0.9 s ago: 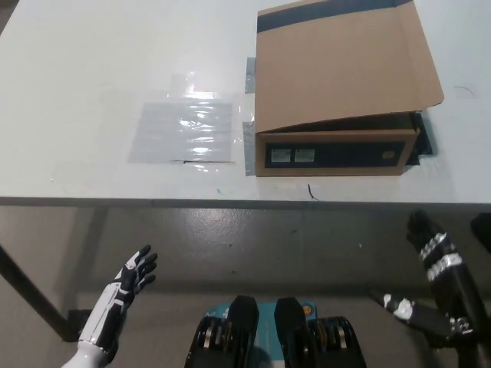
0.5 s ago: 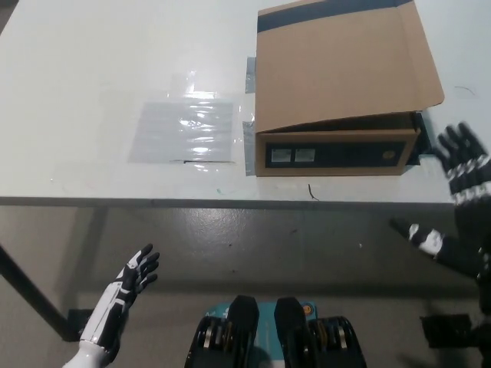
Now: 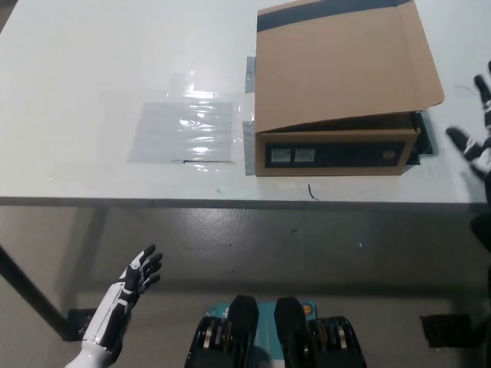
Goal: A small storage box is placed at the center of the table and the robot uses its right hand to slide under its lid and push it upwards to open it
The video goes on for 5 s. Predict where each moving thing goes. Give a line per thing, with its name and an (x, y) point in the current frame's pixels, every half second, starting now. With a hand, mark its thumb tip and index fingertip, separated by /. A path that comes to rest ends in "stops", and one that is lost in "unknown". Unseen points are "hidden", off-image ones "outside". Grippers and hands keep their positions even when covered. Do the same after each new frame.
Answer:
brown cardboard box with hinged lid: (342, 87) (342, 87) (342, 87) (342, 87) (342, 87) (341, 86) (339, 84) (332, 81) (332, 81) (312, 81) (273, 85)
left robot hand: (153, 246)/(161, 255) (156, 248)/(164, 256) (158, 248)/(165, 256) (158, 248)/(166, 256) (158, 248)/(166, 256) (158, 248)/(166, 256) (158, 247)/(166, 256) (158, 246)/(166, 255) (159, 246)/(166, 255) (161, 238)/(169, 247) (164, 232)/(171, 241)
right robot hand: (449, 131)/(489, 63) (473, 74)/(489, 37) (460, 64)/(487, 34) (449, 74)/(485, 49) (446, 80)/(482, 57) (430, 73)/(463, 50) (419, 56)/(452, 32) (398, 20)/(430, 0) (318, 0)/(349, 0) (216, 0)/(247, 0) (169, 72)/(205, 42)

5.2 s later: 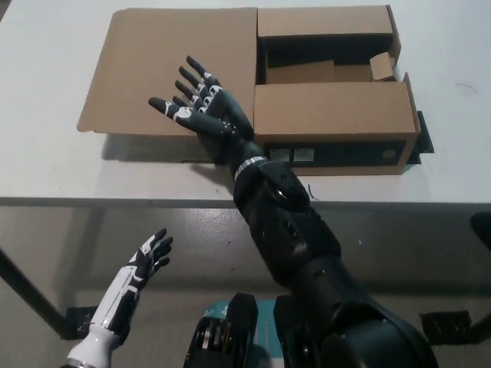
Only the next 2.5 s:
left robot hand: (165, 230)/(172, 238) (168, 231)/(174, 239) (168, 234)/(175, 243) (166, 237)/(173, 245) (163, 243)/(170, 251) (162, 242)/(169, 251)
right robot hand: (150, 100)/(189, 58) (194, 37)/(237, 5) (316, 21)/(367, 0) (410, 53)/(470, 0) (412, 293)/(473, 210) (395, 300)/(449, 224)

